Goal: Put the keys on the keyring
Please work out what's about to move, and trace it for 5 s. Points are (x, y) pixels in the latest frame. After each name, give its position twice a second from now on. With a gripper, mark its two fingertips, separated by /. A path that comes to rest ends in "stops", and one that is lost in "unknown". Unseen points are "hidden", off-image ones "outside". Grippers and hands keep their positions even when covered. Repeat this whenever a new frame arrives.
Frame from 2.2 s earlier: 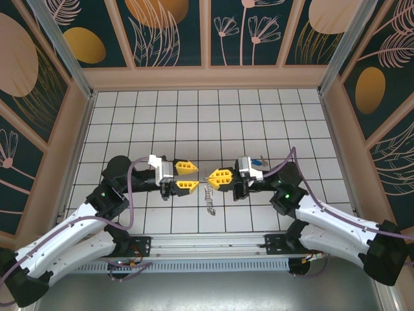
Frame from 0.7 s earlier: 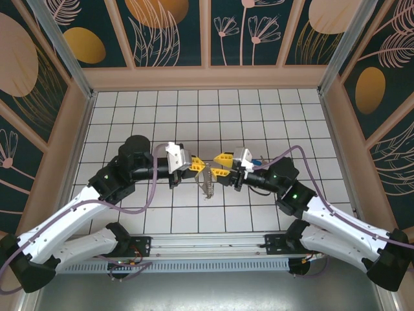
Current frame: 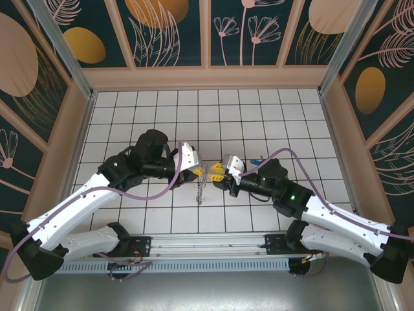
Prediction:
metal keyring holder with rings: (202, 186) (202, 186) (203, 186) (208, 186) (213, 187) (211, 189) (208, 189) (206, 189) (204, 188) (205, 187) (211, 183)
robot's left gripper: (202, 172)/(202, 172) (201, 173)/(201, 173) (200, 173)/(200, 173) (201, 168)/(202, 177) (206, 168)/(206, 177) (211, 169)/(211, 177) (212, 174)/(212, 174) (210, 170)/(210, 170) (206, 174)/(206, 174) (206, 175)/(206, 175) (206, 174)/(206, 179)

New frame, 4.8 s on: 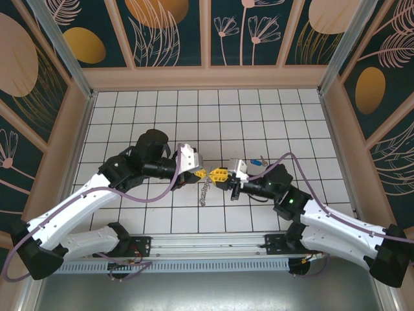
metal keyring holder with rings: (205, 187) (208, 188) (206, 191) (207, 190) (208, 187) (206, 184) (201, 180) (199, 184) stops
key with blue tag: (259, 162) (259, 162) (259, 162) (259, 162) (259, 162) (259, 162) (259, 162) (259, 162) (257, 161) (251, 161) (246, 160)
robot's left gripper: (206, 174)/(206, 174) (208, 175)/(208, 178) (209, 174)/(209, 178) (209, 174)/(209, 178) (210, 176)/(210, 176) (205, 176)/(205, 176) (197, 172)/(197, 172) stops
robot's right gripper: (210, 175)/(210, 175) (211, 178)/(211, 178) (211, 179)/(211, 179) (212, 179)/(212, 179) (212, 179)/(212, 178) (217, 184)/(227, 159) (252, 144)/(270, 144) (262, 159)/(276, 161) (257, 162)/(268, 163) (248, 165)/(257, 164) (247, 166)/(257, 165)

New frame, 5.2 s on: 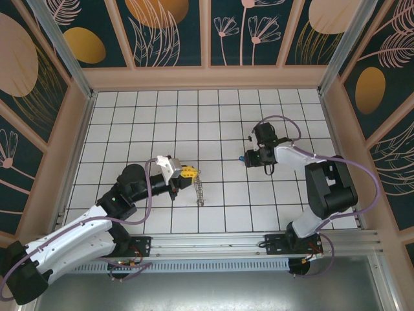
robot's right gripper: (249, 161)/(258, 160) (249, 162)/(256, 161) (249, 163)/(254, 161) (247, 163)/(252, 162) (246, 162)/(251, 160) (245, 162)/(251, 161) (246, 162)/(251, 161) (246, 162)/(249, 161) (245, 162)/(248, 161) (243, 164)/(245, 163) (241, 163)/(243, 162)

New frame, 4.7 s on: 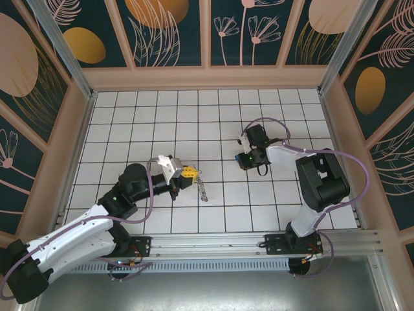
metal keyring holder with rings: (200, 184) (200, 184) (200, 183) (200, 183) (199, 183) (195, 185) (189, 193) (188, 198) (190, 195) (193, 192) (194, 193)
key with blue tag: (241, 159) (241, 159) (241, 159) (241, 160) (241, 161) (225, 162) (210, 174) (204, 185) (200, 186) (195, 187) (196, 186)
robot's left gripper: (198, 172)/(198, 172) (198, 172)/(198, 172) (198, 172)/(198, 172) (197, 172)/(197, 172) (197, 173)/(197, 173) (193, 169)/(193, 169) (189, 178)/(189, 178) (189, 183)/(189, 183) stops
robot's right gripper: (242, 164)/(245, 163) (240, 162)/(243, 162) (241, 162)/(243, 162) (241, 162)/(243, 162) (242, 157)/(242, 157) (226, 153)/(226, 153) (213, 167)/(213, 167) (207, 178)/(207, 178) (201, 183)/(201, 183) (198, 183)/(198, 183) (198, 181)/(198, 181)

